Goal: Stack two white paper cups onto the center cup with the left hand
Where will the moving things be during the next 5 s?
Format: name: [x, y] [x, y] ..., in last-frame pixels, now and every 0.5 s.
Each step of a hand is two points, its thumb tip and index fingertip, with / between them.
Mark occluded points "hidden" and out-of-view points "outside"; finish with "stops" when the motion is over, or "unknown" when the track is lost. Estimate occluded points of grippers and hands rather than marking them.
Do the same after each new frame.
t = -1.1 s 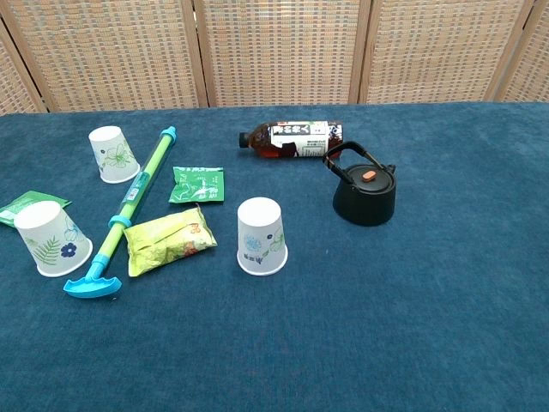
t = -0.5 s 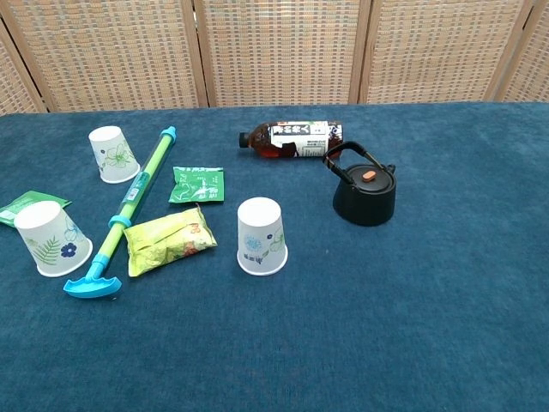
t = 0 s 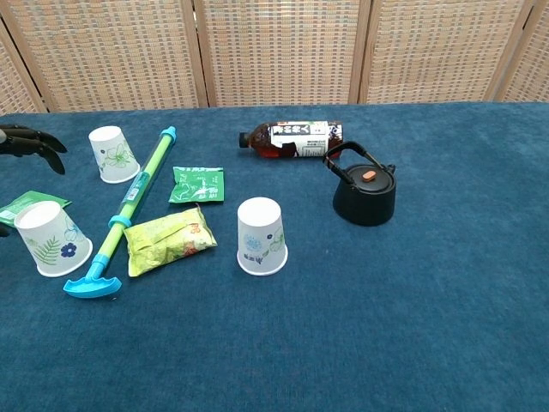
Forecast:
white paper cup with fern and blue flowers: [53, 239] [52, 239] [86, 190] [202, 161] [262, 187] [255, 198] [262, 229] stops
silver and black robot hand: [8, 233]/[63, 173] [27, 239]/[57, 201] [60, 190]/[86, 149] [182, 159]/[208, 120] [245, 185]/[277, 149] [235, 182]/[273, 136] [210, 150]/[270, 66] [141, 137]/[173, 79] [97, 148]/[112, 116] [104, 156]/[115, 125] [115, 151]/[120, 121]

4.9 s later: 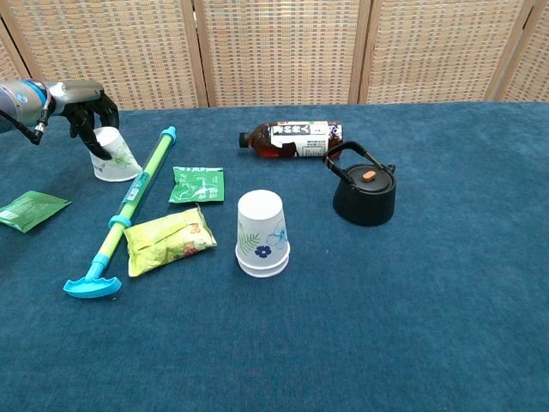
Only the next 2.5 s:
white paper cup with green flower: [112, 155] [157, 130] [225, 144] [247, 163] [251, 178] [259, 216]
silver and black robot hand: [110, 158]/[115, 129] [148, 134]/[157, 100] [210, 152]/[233, 112] [231, 171]/[261, 132] [234, 186]/[269, 146] [232, 187]/[297, 108]

